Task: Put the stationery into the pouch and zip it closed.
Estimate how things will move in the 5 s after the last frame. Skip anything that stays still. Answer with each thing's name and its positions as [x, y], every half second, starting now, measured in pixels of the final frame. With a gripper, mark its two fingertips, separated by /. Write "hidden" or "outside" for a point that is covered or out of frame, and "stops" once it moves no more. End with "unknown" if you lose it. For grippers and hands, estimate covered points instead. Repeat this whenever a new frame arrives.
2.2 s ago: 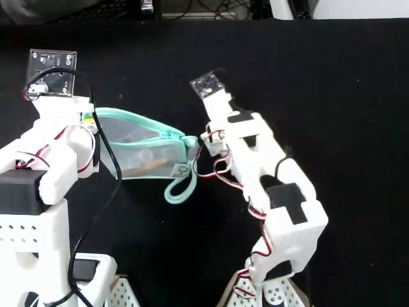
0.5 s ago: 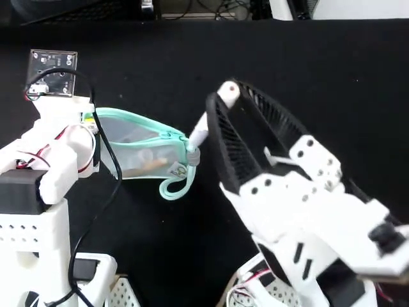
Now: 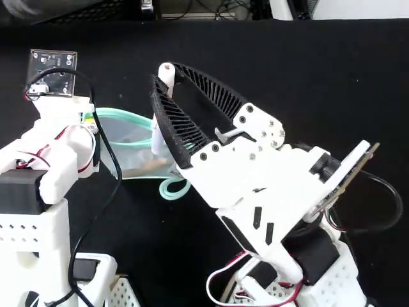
mesh pouch with mint trim: [143, 145] [143, 145] [143, 145] [143, 145] [141, 145] [135, 145] [129, 146] [125, 145] [121, 142] [124, 142] [130, 143]
white pen: [161, 109] [136, 93] [141, 122] [146, 141] [141, 144] [128, 141] [116, 138] [110, 135] [103, 132] [105, 133] [115, 136]
left gripper: [86, 116]/[91, 118] [85, 116]/[91, 118] [85, 116]/[91, 118] [86, 116]/[91, 118] [85, 115]/[91, 117] [83, 111]/[89, 113] [82, 108]/[88, 109] [79, 106]/[85, 107] [71, 104]/[77, 105] [74, 105]/[79, 107] [70, 115]/[90, 116]
right gripper: [155, 77]/[172, 63] [123, 56]/[140, 44] [129, 98]/[142, 87] [147, 130]/[165, 110] [156, 144]/[185, 110] [148, 141]/[177, 108] [139, 138]/[169, 106] [133, 142]/[164, 112] [126, 161]/[162, 141] [137, 156]/[173, 137] [153, 149]/[187, 135]

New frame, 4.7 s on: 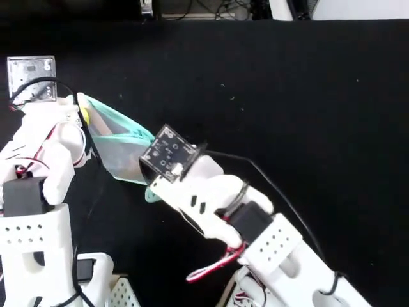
mesh pouch with mint trim: [126, 143] [133, 143] [166, 120] [160, 119] [157, 122] [165, 132] [173, 143] [185, 148] [181, 139] [164, 134] [174, 143]
white pen: [107, 133] [120, 139] [141, 101] [140, 108] [145, 116] [151, 126] [158, 136] [177, 158] [183, 161] hidden [189, 160]
left gripper: [78, 106]/[84, 107] [64, 122]/[95, 122] [19, 137]/[52, 127] [31, 122]/[65, 116] [56, 122]/[88, 119] [65, 121]/[97, 121] [74, 120]/[107, 122] [84, 121]/[116, 124] [89, 123]/[120, 127] [104, 128]/[134, 134] [115, 130]/[144, 137]
right gripper: [140, 157]/[176, 140] [161, 143]/[194, 131] [182, 130]/[191, 125] [176, 137]/[184, 132] [174, 138]/[183, 133] [182, 157]/[192, 151] [190, 177]/[200, 168] [193, 173]/[215, 152] [186, 158]/[204, 141] [171, 152]/[182, 142] [179, 167]/[194, 148]

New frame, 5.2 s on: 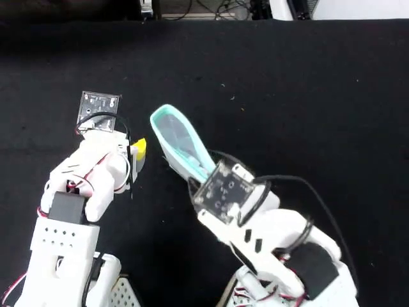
mesh pouch with mint trim: [186, 148] [185, 162] [172, 143] [168, 149] [176, 170] [176, 164] [181, 137] [187, 148] [187, 151] [183, 145] [181, 146]
white pen: [189, 160] [189, 171] [179, 165] hidden [180, 180] [178, 186] hidden [190, 155] hidden hidden hidden
left gripper: [116, 130]/[145, 138] [116, 130]/[146, 138] [111, 141]/[141, 148] [113, 136]/[143, 143] [116, 135]/[144, 143] [124, 138]/[152, 148] [139, 145]/[164, 156] [148, 146]/[173, 155] stops
right gripper: [189, 176]/[207, 150] [201, 182]/[215, 169] [183, 155]/[199, 145] [181, 167]/[193, 154] [191, 187]/[203, 174] [193, 184]/[203, 173] [193, 167]/[204, 154] [204, 182]/[223, 158] [206, 184]/[222, 165] [201, 175]/[216, 157] [198, 174]/[211, 159]

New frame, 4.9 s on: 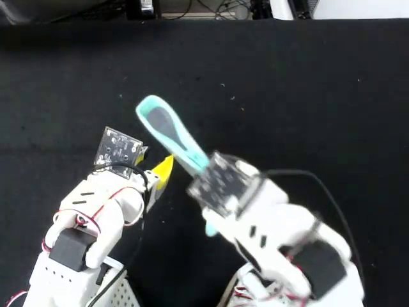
mesh pouch with mint trim: [176, 141] [201, 166] [189, 154] [180, 144] [173, 139] [167, 133] [180, 136] [191, 138] [189, 141] [178, 130] [153, 123]
white pen: hidden hidden hidden hidden hidden hidden [193, 161] [194, 160] [192, 163] [186, 154] hidden
left gripper: [148, 146]/[173, 155] [149, 149]/[174, 157] [151, 148]/[175, 156] [148, 146]/[172, 153] [139, 142]/[164, 147] [131, 138]/[156, 141] [141, 142]/[165, 147] [147, 145]/[171, 150] [147, 145]/[171, 150] [144, 147]/[169, 153] [142, 149]/[167, 155]
right gripper: [195, 169]/[208, 156] [208, 191]/[222, 169] [193, 174]/[205, 158] [182, 163]/[194, 150] [179, 158]/[191, 145] [175, 154]/[188, 140] [194, 166]/[211, 149] [213, 177]/[228, 163] [221, 179]/[231, 170] [207, 149]/[214, 141] [170, 131]/[175, 122]

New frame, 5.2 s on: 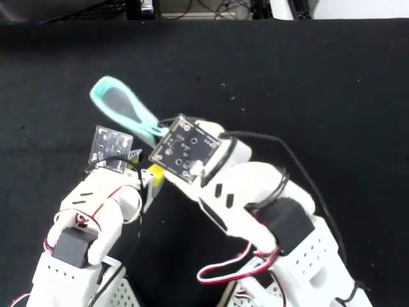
mesh pouch with mint trim: [141, 125] [141, 121] [129, 131] [135, 140] [145, 150] [155, 160] [155, 162] [152, 163] [150, 164] [146, 164] [149, 159]
left gripper: [142, 150]/[167, 155] [135, 153]/[164, 160] [132, 147]/[157, 158] [129, 156]/[155, 169] [127, 169]/[154, 183] [124, 182]/[153, 198] [139, 162]/[174, 182] [140, 163]/[175, 184] [142, 164]/[176, 185] [127, 146]/[161, 164] [124, 150]/[134, 155]
right gripper: [153, 132]/[157, 123] [140, 123]/[147, 115] [137, 139]/[143, 129] [142, 139]/[147, 129] [148, 135]/[154, 125] [154, 131]/[160, 121] [153, 133]/[159, 123] [150, 135]/[156, 125] [146, 138]/[152, 127] [145, 139]/[151, 129] [146, 146]/[152, 136]

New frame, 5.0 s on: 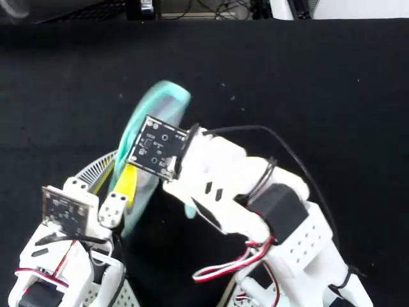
mesh pouch with mint trim: [149, 159] [152, 158] [153, 158] [153, 158] [153, 158] [153, 158] [154, 155] [156, 152] [164, 144] [189, 130] [210, 126]
white pen: hidden hidden hidden hidden hidden hidden hidden hidden hidden [193, 142] [210, 141]
left gripper: [124, 150]/[134, 155] [133, 152]/[141, 158] [137, 154]/[145, 159] [137, 154]/[145, 159] [137, 154]/[146, 159] [138, 153]/[146, 158] [141, 153]/[149, 158] [143, 152]/[151, 157] [142, 154]/[149, 157] [142, 156]/[147, 158] [145, 155]/[149, 156]
right gripper: [146, 146]/[152, 136] [147, 146]/[153, 136] [151, 152]/[160, 137] [157, 163]/[171, 139] [158, 157]/[173, 134] [157, 141]/[166, 127] [163, 127]/[169, 115] [170, 112]/[178, 98] [192, 89]/[200, 77] [229, 66]/[235, 59] [243, 58]/[249, 54]

